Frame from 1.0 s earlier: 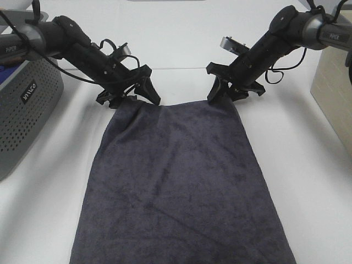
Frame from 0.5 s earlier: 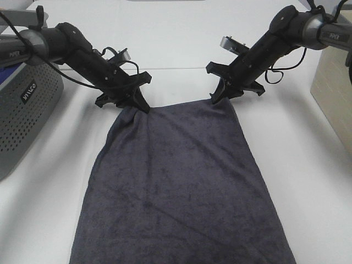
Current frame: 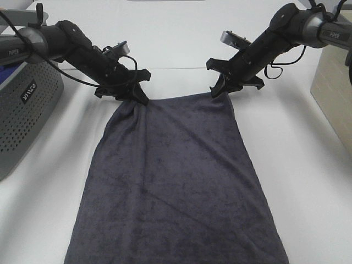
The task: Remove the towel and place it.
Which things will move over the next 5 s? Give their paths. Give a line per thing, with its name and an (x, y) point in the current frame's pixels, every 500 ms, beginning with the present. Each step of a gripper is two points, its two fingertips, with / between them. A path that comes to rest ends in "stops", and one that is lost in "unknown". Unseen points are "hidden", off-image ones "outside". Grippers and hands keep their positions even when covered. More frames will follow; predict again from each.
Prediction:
dark gray towel: (174, 191) (172, 177) (169, 172) (168, 170) (167, 171) (166, 173) stops
left gripper: (147, 104)/(142, 103) (144, 75)/(140, 75) (141, 60)/(137, 62) (145, 59)/(141, 61) (146, 62)/(142, 64) (141, 60)/(137, 63) (136, 58)/(130, 61) (137, 64)/(130, 66) (139, 63)/(127, 65) (137, 62)/(122, 64) (122, 55)/(114, 58)
right gripper: (212, 96)/(216, 96) (212, 60)/(216, 61) (212, 48)/(215, 50) (213, 44)/(216, 46) (212, 50)/(216, 51) (210, 54)/(220, 56) (206, 53)/(226, 57) (205, 55)/(226, 59) (206, 56)/(226, 59) (207, 57)/(227, 61) (207, 55)/(227, 58)

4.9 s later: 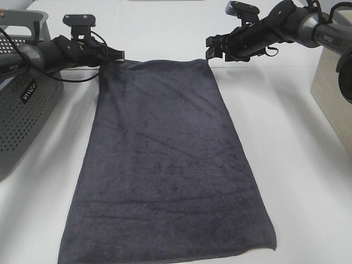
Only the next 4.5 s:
left gripper: (121, 61)/(113, 63) (125, 40)/(117, 44) (122, 23)/(97, 25) outside outside outside outside outside outside outside
right gripper: (207, 58)/(227, 61) (207, 47)/(227, 50) (215, 26)/(242, 28) outside outside outside outside outside outside outside

